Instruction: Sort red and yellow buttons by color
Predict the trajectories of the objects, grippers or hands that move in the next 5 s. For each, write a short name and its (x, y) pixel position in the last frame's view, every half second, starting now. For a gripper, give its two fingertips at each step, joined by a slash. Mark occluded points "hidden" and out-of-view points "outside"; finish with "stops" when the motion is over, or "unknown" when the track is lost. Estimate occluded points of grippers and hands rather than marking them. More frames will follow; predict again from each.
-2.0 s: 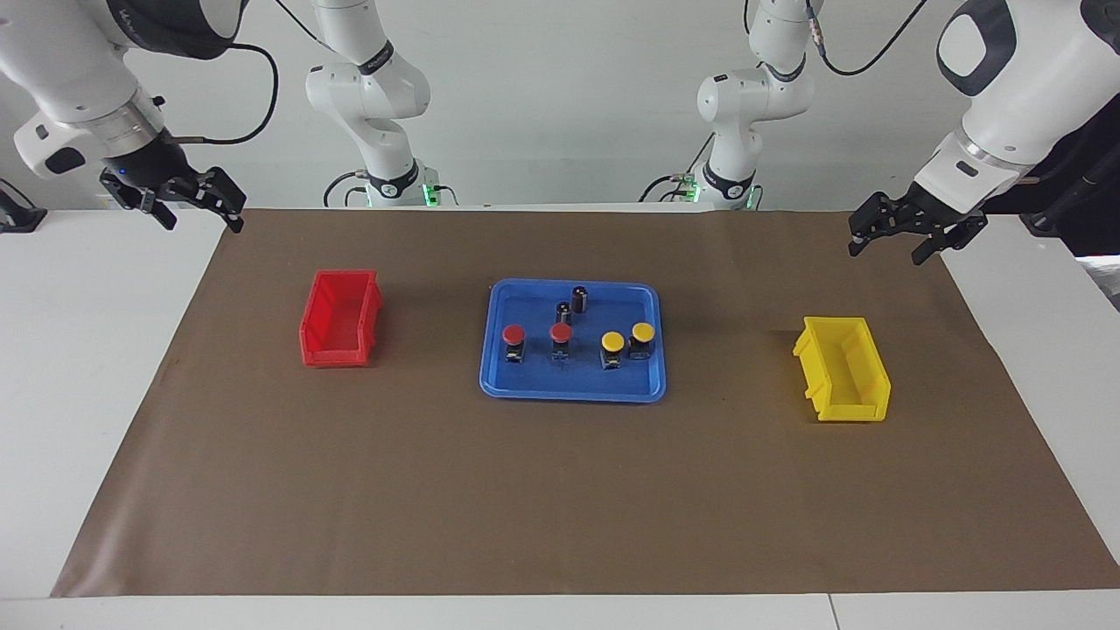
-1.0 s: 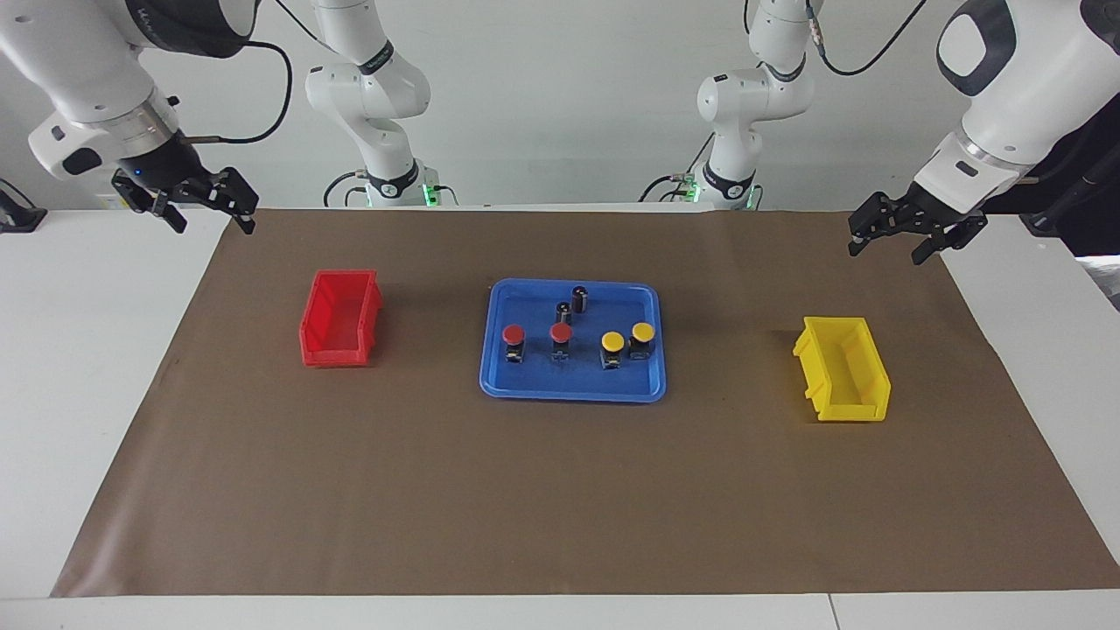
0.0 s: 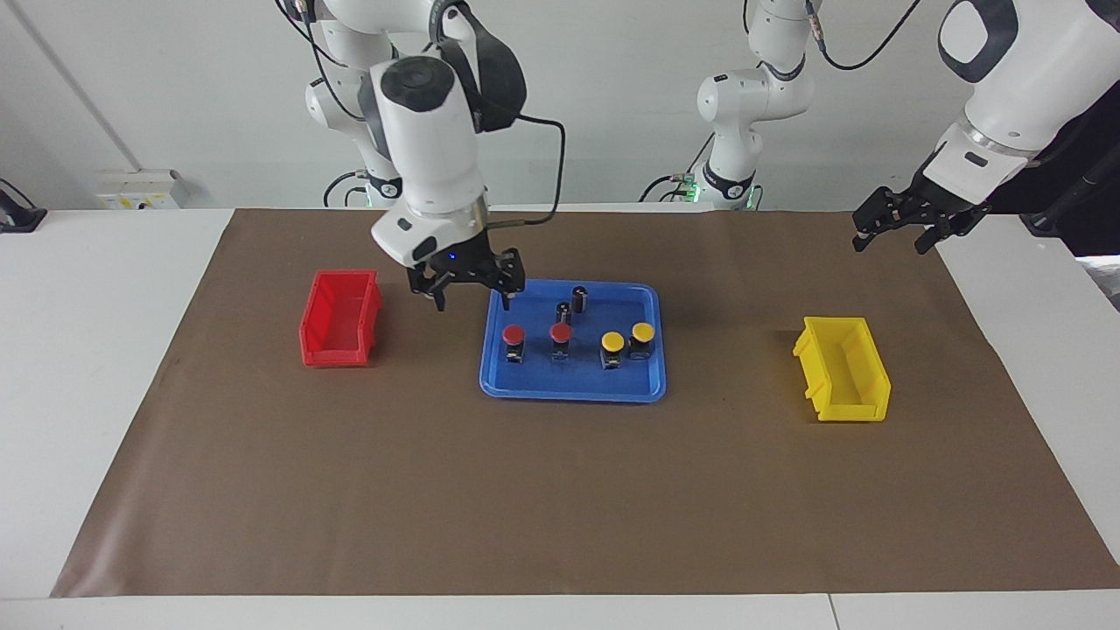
red button: (513, 343) (513, 343) (513, 343) (513, 343) (513, 343) (509, 338) (370, 293) (316, 283) (334, 296) (341, 297) (347, 300)
robot's left gripper: (861, 247)/(919, 249) (867, 249)/(924, 246) (869, 248)/(926, 244) (870, 245)/(927, 240) (873, 244)/(930, 239) (880, 243)/(936, 238) (830, 270)/(884, 264) (700, 288)/(751, 281) (633, 337)/(677, 329) (625, 331)/(663, 325) (627, 331)/(662, 326)
robot's right gripper: (443, 307)/(502, 307) (474, 331)/(523, 329) (486, 335)/(527, 333) (495, 339)/(530, 337) (497, 341)/(526, 339) (499, 338)/(520, 336) (355, 292)/(379, 290) (305, 279)/(327, 276) (321, 292)/(341, 288) (327, 295)/(347, 291) (335, 299)/(358, 294)

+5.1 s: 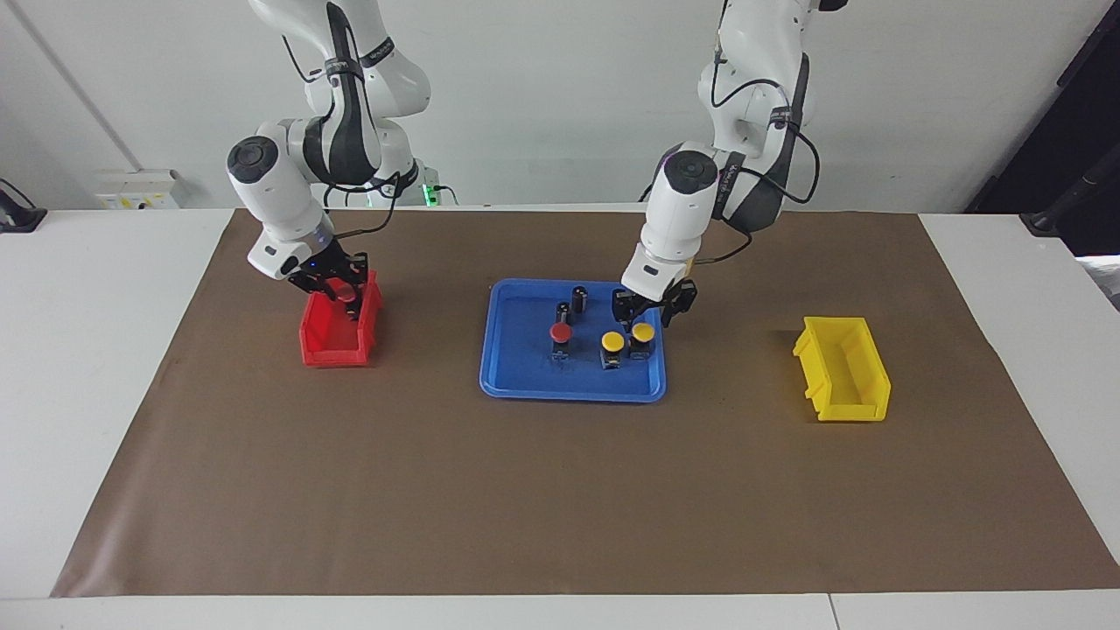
red button: (560, 341) (560, 341) (560, 341) (560, 341) (560, 341) (560, 341) (560, 341) (560, 341) (560, 340) (529, 330) (453, 319)
yellow button: (641, 341) (641, 341) (642, 341) (701, 300) (862, 283) (870, 300) (871, 323) (871, 333) (865, 330) (855, 331) (849, 333)
robot's left gripper: (627, 331)/(662, 326) (627, 334)/(659, 330) (633, 335)/(653, 332) (686, 286)/(707, 283) (862, 272)/(883, 269) (872, 288)/(892, 285) (866, 323)/(886, 319) (874, 325)/(892, 320) (866, 322)/(883, 316) (856, 325)/(872, 319) (841, 333)/(857, 326)
robot's right gripper: (334, 299)/(359, 294) (312, 290)/(343, 284) (294, 277)/(336, 270) (310, 281)/(367, 272) (492, 314)/(536, 311) (542, 335)/(581, 334) (546, 347)/(581, 346) (544, 344)/(577, 344) (543, 343)/(575, 342) (548, 337)/(568, 337) (383, 309)/(406, 307)

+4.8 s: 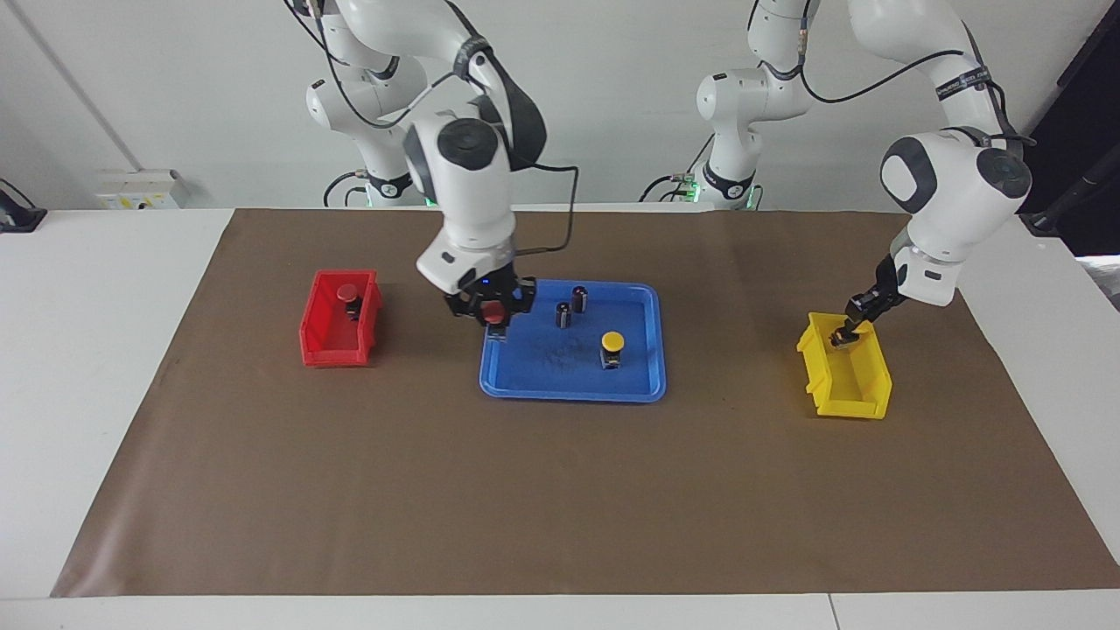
red button: (493, 320) (412, 318) (338, 317) (330, 321) (338, 324) stops
robot's left gripper: (852, 327)/(869, 320) (839, 334)/(855, 327) (837, 334)/(853, 327) (836, 335)/(852, 328) (840, 338)/(856, 331) (840, 340)/(866, 330) (857, 315)/(898, 300) (679, 332)/(721, 315) (611, 344)/(653, 327) (581, 347)/(621, 332) (595, 349)/(626, 337)
robot's right gripper: (484, 325)/(506, 324) (320, 304)/(342, 301) (329, 319)/(350, 316) (319, 324)/(340, 321) (327, 329)/(346, 326) (313, 329)/(351, 323) (262, 298)/(320, 289) (229, 233)/(293, 227) (217, 227)/(280, 225) (206, 233)/(267, 233) (208, 234)/(270, 233)

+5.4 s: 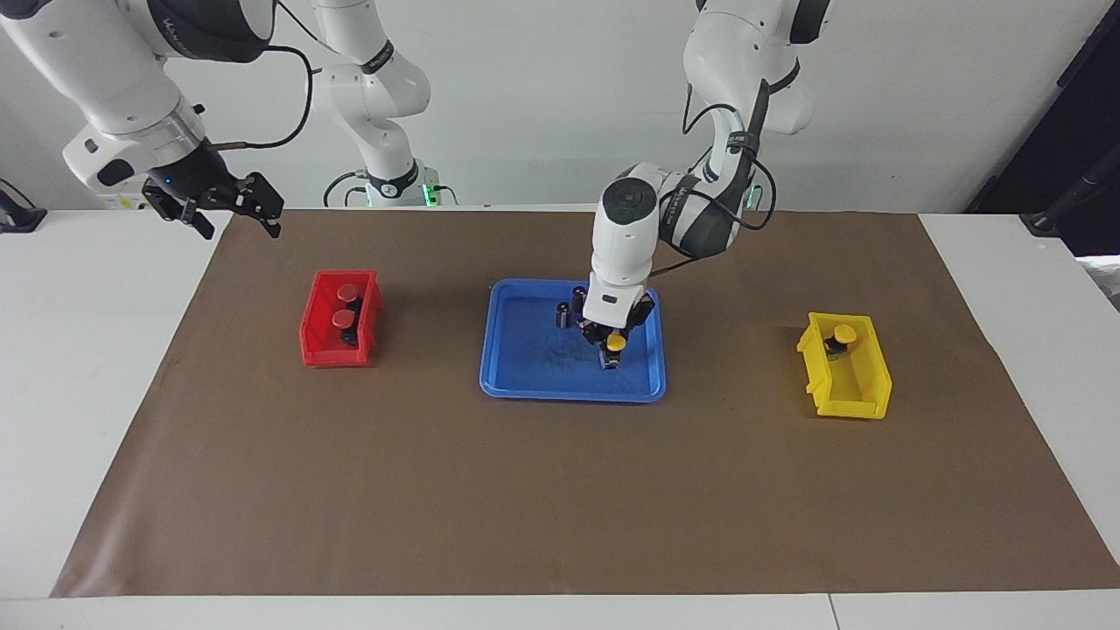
yellow button: (613, 350) (704, 340) (902, 346) (897, 359) (873, 368) (855, 373) stops
robot's left gripper: (602, 349)/(620, 341) (684, 337)/(702, 326) (903, 342)/(920, 331) (890, 356)/(906, 345) (865, 364)/(881, 354) (846, 370)/(862, 360) (842, 374)/(858, 365) (838, 377)/(870, 358) (849, 360)/(891, 341) (874, 309)/(924, 298) (858, 246)/(915, 241)

